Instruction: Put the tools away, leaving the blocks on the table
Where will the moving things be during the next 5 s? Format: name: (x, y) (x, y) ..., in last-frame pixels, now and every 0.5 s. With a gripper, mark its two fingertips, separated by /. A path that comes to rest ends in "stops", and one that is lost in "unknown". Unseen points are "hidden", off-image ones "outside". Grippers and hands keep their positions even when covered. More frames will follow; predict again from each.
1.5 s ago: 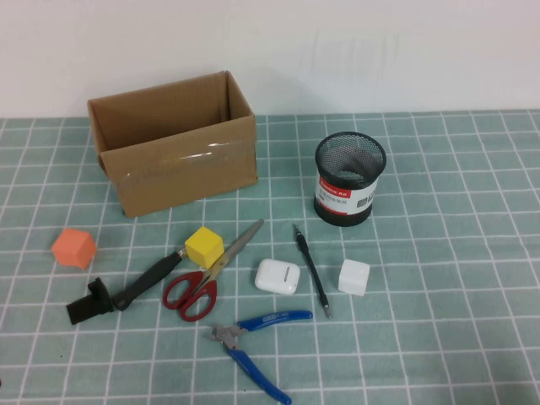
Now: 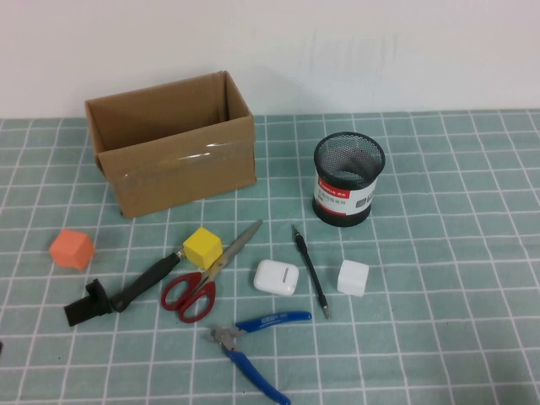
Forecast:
black-handled screwdriver: (150, 278) (150, 278) (150, 278) (150, 278) (150, 278) (150, 277) (140, 249) (163, 183) (266, 127) (362, 97) (366, 109)
robot's left gripper: outside (39, 325)/(39, 325) (140, 264)/(140, 264) (158, 266)/(167, 276) (159, 251)/(173, 268) (170, 255)/(179, 266) (160, 240)/(169, 250) (142, 143)/(156, 155) (282, 106)/(298, 116) (401, 80)/(415, 88) (404, 92)/(418, 100)

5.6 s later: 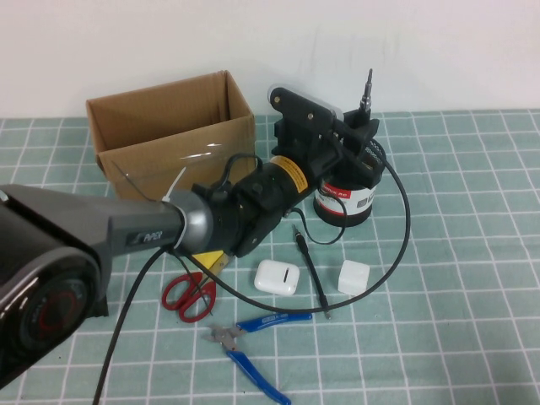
black-handled screwdriver: (360, 135) (354, 152) (342, 158) (335, 162) stops
red-handled scissors: (207, 278) (207, 278) (207, 278) (207, 278) (207, 278) (207, 278) (207, 278) (205, 278) (204, 278) (199, 284) (181, 268)
yellow block: (204, 247) (204, 247) (204, 247) (204, 247) hidden hidden (201, 246) (195, 238) (195, 238) hidden hidden
robot's left gripper: (399, 117)/(411, 125) (388, 123)/(409, 136) (359, 110)/(374, 118) (249, 203)/(255, 206) (235, 281)/(240, 286) (231, 275)/(243, 288) (228, 255)/(243, 269) (227, 248)/(241, 261) (231, 255)/(243, 268) (235, 268)/(238, 274) (215, 260)/(218, 266)

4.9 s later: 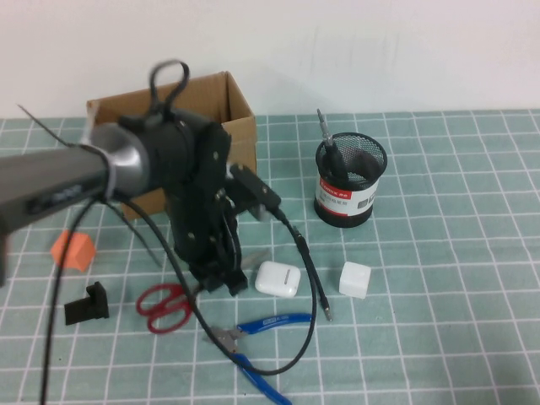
red-handled scissors: (194, 292) (143, 172) (150, 83) (159, 99) (155, 105) hidden hidden hidden hidden hidden hidden
robot's left gripper: (223, 275)/(226, 281) (164, 132)/(168, 139) (176, 58)/(180, 65) (190, 75)/(193, 81) (183, 84)/(186, 90) (180, 80)/(189, 98) (219, 92)/(228, 114) (225, 305)/(221, 330) (254, 347)/(234, 382) (274, 345)/(256, 375) (270, 361)/(255, 385)

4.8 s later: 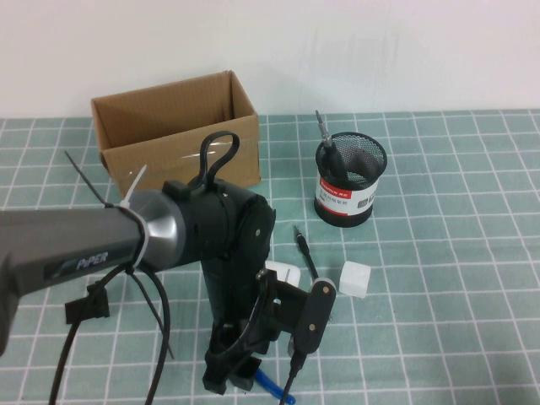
blue-handled pliers: (257, 352) (247, 352) (241, 286) (204, 153) (154, 104) (162, 110) hidden (170, 142) stops
robot's left gripper: (270, 358)/(252, 386) (269, 372)/(260, 386) (260, 355)/(257, 362) (209, 107)/(210, 115) (178, 102)/(180, 109) (194, 102)/(195, 109) (190, 96)/(196, 119) (184, 79)/(186, 81) (66, 185)/(66, 186) (45, 223)/(46, 223) outside

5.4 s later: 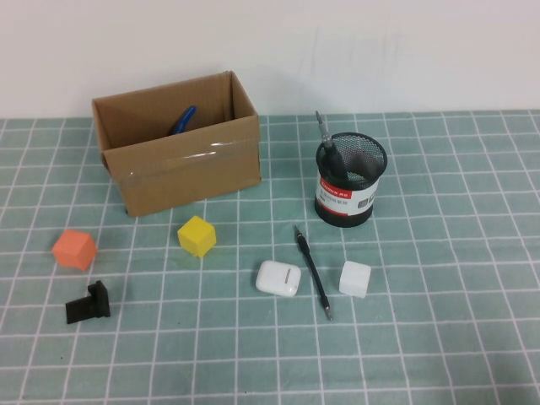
robot's right gripper: outside outside outside outside outside outside (354, 224)/(355, 224) (287, 216)/(305, 211) (285, 228)/(302, 223) (288, 225)/(304, 218) (292, 219)/(308, 211)

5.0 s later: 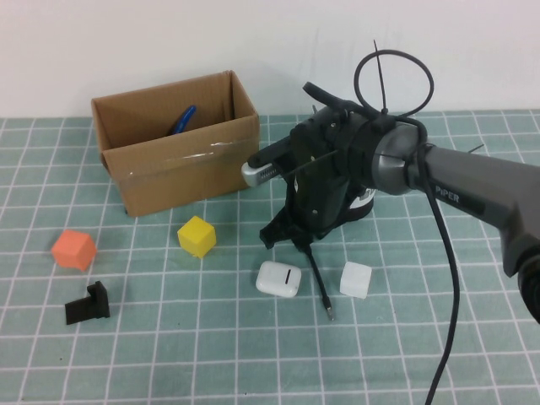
thin black precision screwdriver: (316, 272) (316, 272) (317, 272) (318, 274) (316, 281) (318, 275) (323, 246) (329, 217) (338, 183) (359, 130) (372, 98)
robot's right gripper: (292, 219)/(308, 211) (281, 219)/(296, 209) (287, 224)/(303, 215) (289, 237)/(304, 228) (290, 252)/(305, 243) (280, 256)/(295, 247) (286, 258)/(286, 258) (293, 198)/(293, 198) (348, 91)/(348, 91) (413, 35)/(413, 35) (380, 33)/(380, 33)

